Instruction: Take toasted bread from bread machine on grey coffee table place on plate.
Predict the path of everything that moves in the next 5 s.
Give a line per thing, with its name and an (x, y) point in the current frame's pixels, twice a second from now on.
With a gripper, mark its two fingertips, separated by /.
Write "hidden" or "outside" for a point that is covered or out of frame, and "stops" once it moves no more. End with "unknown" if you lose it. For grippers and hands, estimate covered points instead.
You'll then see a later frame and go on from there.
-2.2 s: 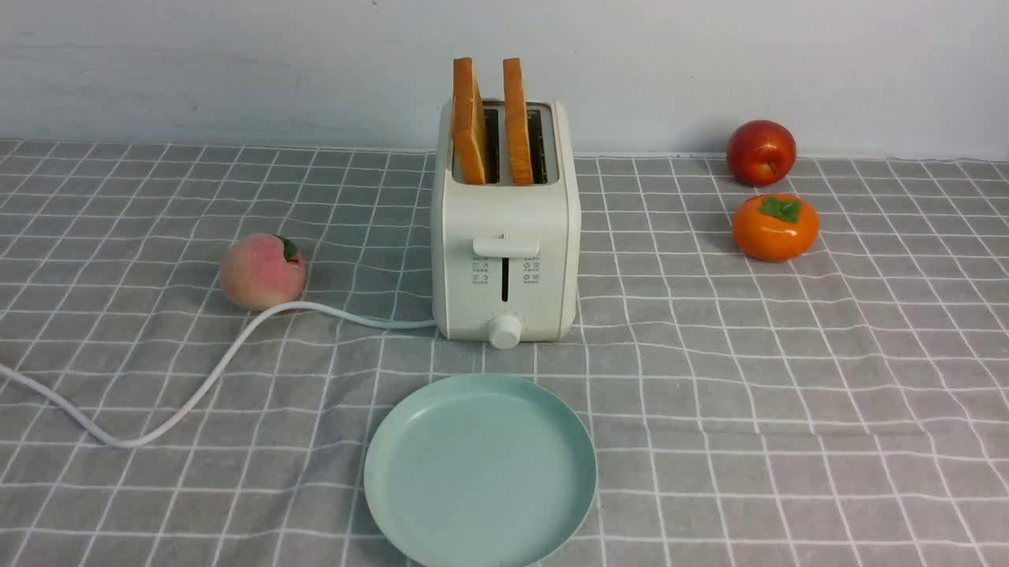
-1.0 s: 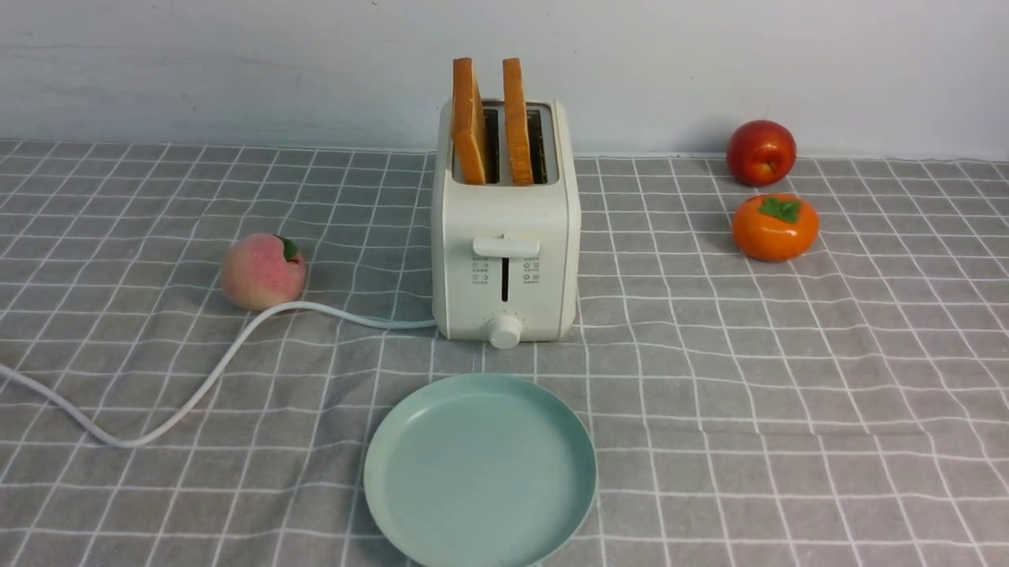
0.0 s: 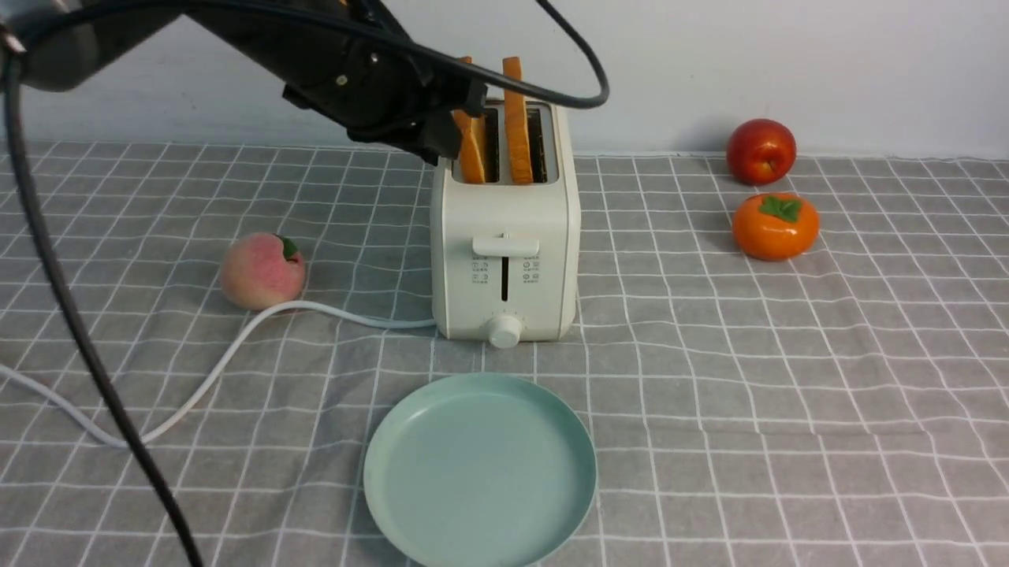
toast slice: (470, 128) (469, 108) (438, 124) (438, 262) (503, 414) (495, 433) (487, 452) (482, 464) (482, 465) (481, 466) (473, 467)
toast slice: (517, 128) (517, 128) (517, 128) (517, 128) (517, 128) (517, 128) (517, 128) (516, 168) (514, 270) (512, 372) (508, 421)
robot's left gripper: (439, 146)/(455, 147) (444, 132)/(482, 134) outside (403, 339)/(413, 336) (449, 421)/(475, 412) (324, 427)/(368, 429) (137, 344)/(137, 344) outside outside outside outside
robot's right gripper: outside outside outside outside outside outside (643, 148)/(679, 152) (480, 148)/(544, 140) (568, 32)/(584, 30) (594, 104)/(611, 103) (486, 419)/(505, 421)

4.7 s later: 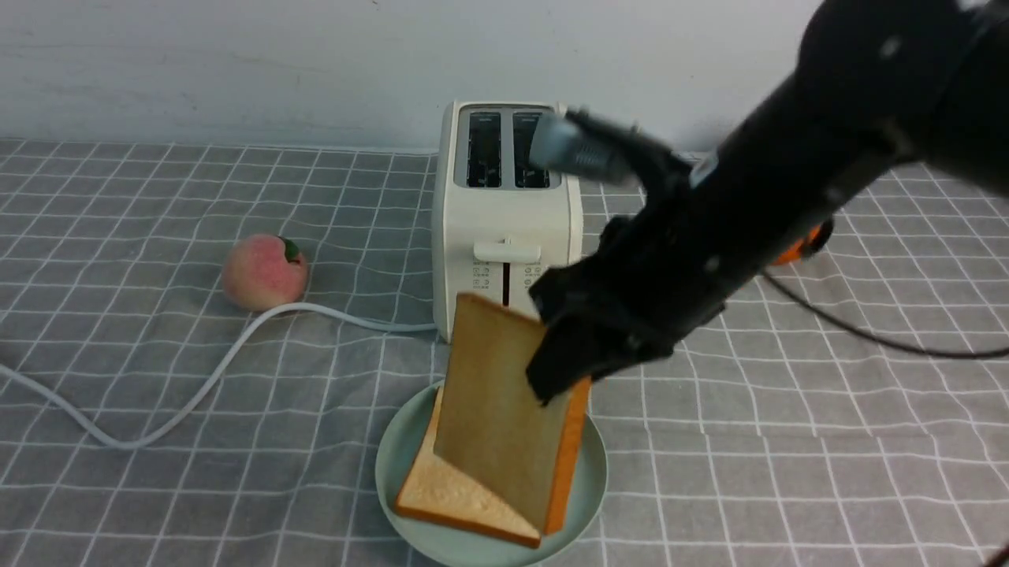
toast slice: (481, 466) (468, 467) (456, 467) (446, 468) stops
toast slice: (511, 413) (507, 427) (503, 442) (500, 454) stops
pale green plate: (490, 471) (480, 470) (469, 469) (460, 468) stops
robot's left gripper: outside outside outside outside (10, 399)/(10, 398) (9, 402)/(11, 402) outside outside stops
robot's right gripper: (534, 376)/(548, 374) (487, 407)/(536, 414) (706, 256)/(745, 252) outside outside outside outside outside outside outside outside

